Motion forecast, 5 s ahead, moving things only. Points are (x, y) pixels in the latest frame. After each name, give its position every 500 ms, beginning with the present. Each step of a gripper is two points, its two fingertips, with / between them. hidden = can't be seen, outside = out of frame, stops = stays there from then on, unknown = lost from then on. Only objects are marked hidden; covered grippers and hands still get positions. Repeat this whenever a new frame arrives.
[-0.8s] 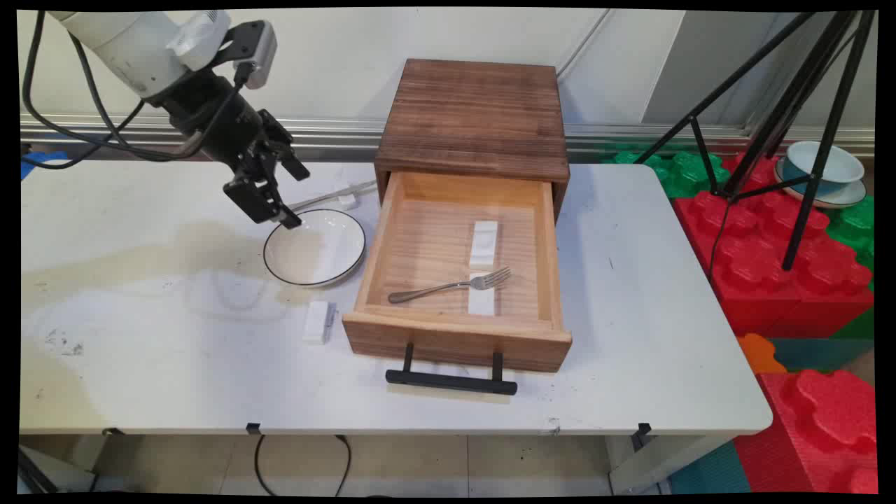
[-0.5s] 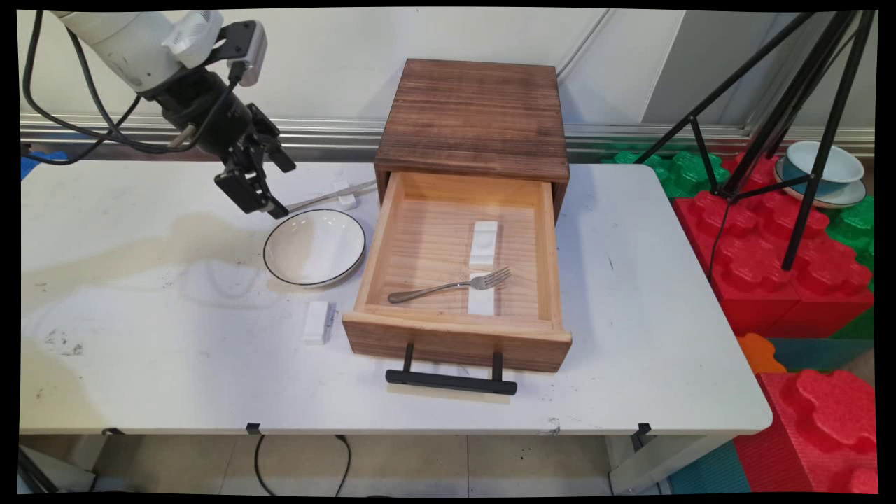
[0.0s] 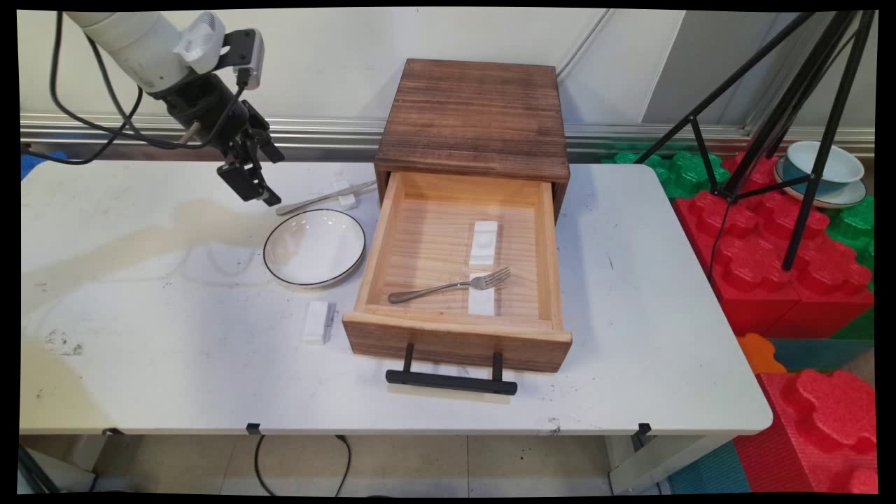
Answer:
silver table knife: (326, 197) (326, 197) (326, 197) (326, 197) (326, 197) (326, 197) (325, 195) (324, 193) (318, 188) (302, 181) (293, 171)
black robot gripper: (276, 203)/(280, 158) (290, 196)/(291, 157) (304, 194)/(302, 158) (317, 197)/(314, 163) (322, 201)/(320, 170) (323, 202)/(320, 176) (323, 201)/(320, 183) (322, 199)/(319, 189) (315, 195)/(313, 186) (299, 189)/(298, 179) (289, 179)/(289, 169)

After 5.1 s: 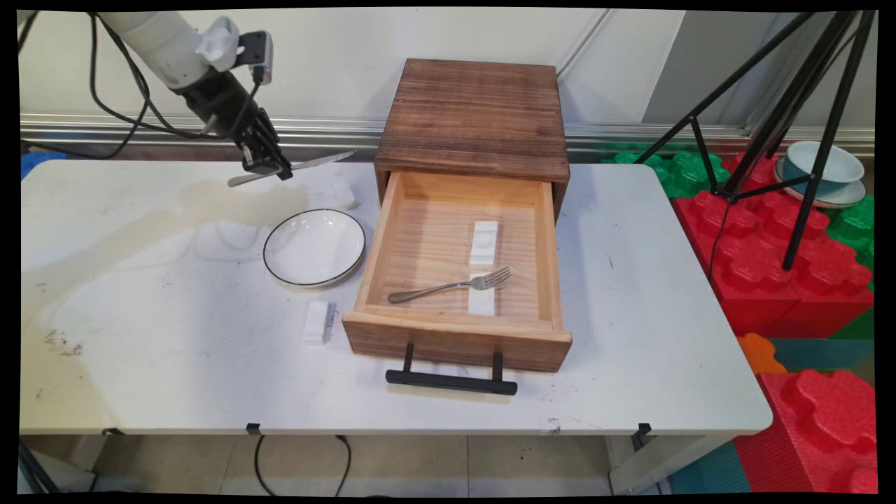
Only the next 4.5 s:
silver table knife: (291, 168) (309, 163) (340, 159) (391, 165) (430, 180) (461, 198) (468, 215) (468, 227) stops
black robot gripper: (287, 176)/(287, 167) (303, 173)/(303, 163) (334, 170)/(335, 159) (381, 177)/(382, 166) (420, 192)/(420, 181) (450, 210)/(451, 198) (462, 224)/(462, 214) (462, 235)/(462, 226) stops

